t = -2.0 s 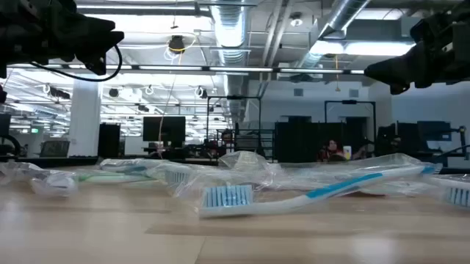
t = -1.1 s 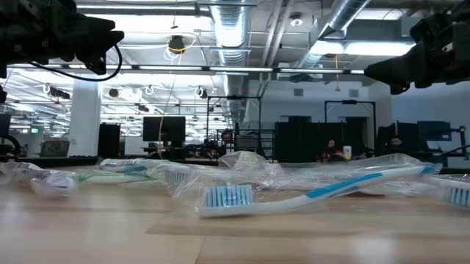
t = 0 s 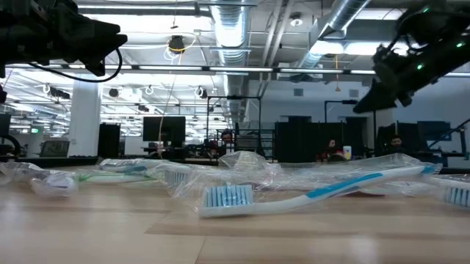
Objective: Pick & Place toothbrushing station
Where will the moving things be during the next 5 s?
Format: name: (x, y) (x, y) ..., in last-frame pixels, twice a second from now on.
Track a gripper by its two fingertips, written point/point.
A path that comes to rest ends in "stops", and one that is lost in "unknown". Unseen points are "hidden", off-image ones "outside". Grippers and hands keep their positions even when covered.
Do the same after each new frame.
robot's right gripper: (354, 113)/(356, 114) (346, 135)/(348, 135) (336, 155)/(338, 155) (333, 159)/(334, 159) (339, 160)/(340, 159) (338, 161)/(342, 160) (346, 163)/(348, 162) (347, 164)/(349, 162) (350, 165)/(351, 164) (352, 165)/(354, 164) (343, 163)/(345, 162)

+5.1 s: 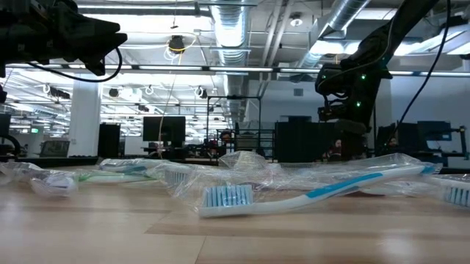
wrapped white and pink toothbrush: hidden hidden hidden hidden hidden hidden hidden (342, 160) (334, 135) (304, 101) (280, 97)
robot's right gripper: (343, 163)/(345, 162) (340, 162)/(342, 161) (342, 167)/(344, 166) (340, 167)/(342, 165) (343, 171)/(345, 170) (343, 172)/(345, 171) (343, 172)/(343, 171) (338, 169)/(338, 169) (312, 126)/(312, 127) (287, 89)/(287, 89) (270, 83)/(270, 83)

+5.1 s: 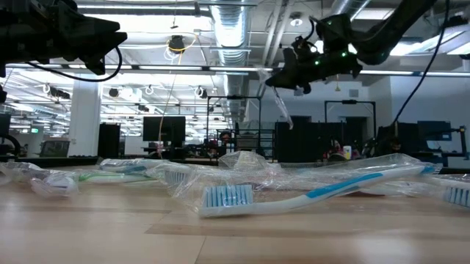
wrapped white and pink toothbrush: (275, 98) (269, 95) (263, 92) (260, 97) (261, 102) (268, 103) (270, 105) (268, 110) (267, 114) (265, 120) (262, 127)
robot's left gripper: (127, 36)/(121, 29) (127, 37)/(121, 30) (130, 45)/(124, 38) (132, 52)/(127, 45) stops
robot's right gripper: (266, 83)/(266, 83) (259, 76)/(259, 76) (259, 75)/(259, 76) (256, 86)/(256, 86) (256, 90)/(256, 90) (271, 91)/(272, 92) (266, 89)/(266, 89) (265, 95)/(266, 96) (265, 97)/(266, 99) (263, 101)/(264, 102) (262, 119)/(263, 120)

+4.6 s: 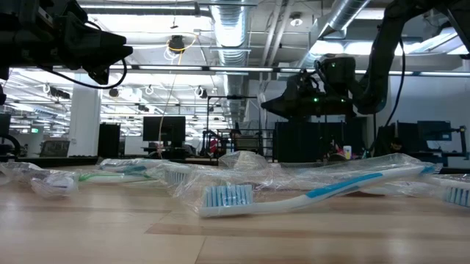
robot's right gripper: (261, 105)/(263, 107) (262, 120)/(263, 121) (262, 119)/(263, 121) (264, 116)/(267, 120) (270, 111)/(274, 116) (287, 115)/(291, 120) (316, 124)/(318, 129) (333, 131)/(335, 137) (356, 138)/(357, 144) (379, 139)/(377, 146) (396, 141)/(392, 148)

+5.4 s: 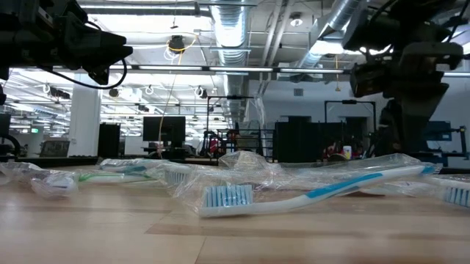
robot's right gripper: (412, 142)/(407, 149) (444, 172)/(434, 176) (437, 178)/(428, 185) (400, 172)/(392, 180) (357, 162)/(348, 166) (358, 152)/(339, 152) (364, 159)/(346, 157) (369, 184)/(350, 181) (357, 183)/(342, 180) (351, 182)/(349, 182) (350, 180)/(350, 180)

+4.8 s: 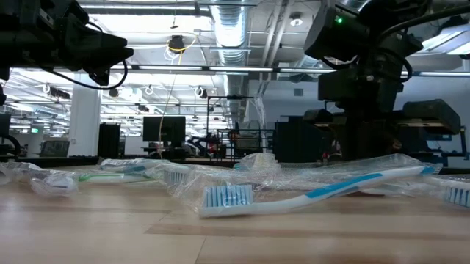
wrapped green toothbrush: hidden (348, 166) (325, 138) (290, 110) (272, 86) (267, 73) (271, 70) (273, 76) (272, 87) (270, 97) (268, 107)
robot's right gripper: (350, 182)/(350, 182) (339, 162)/(339, 162) (309, 131)/(309, 131) (262, 103)/(262, 103) (248, 74)/(248, 74) (256, 48)/(256, 48) (266, 51)/(266, 51) (277, 55)/(277, 55) (273, 70)/(273, 70) (270, 85)/(270, 85) (269, 92)/(269, 92)

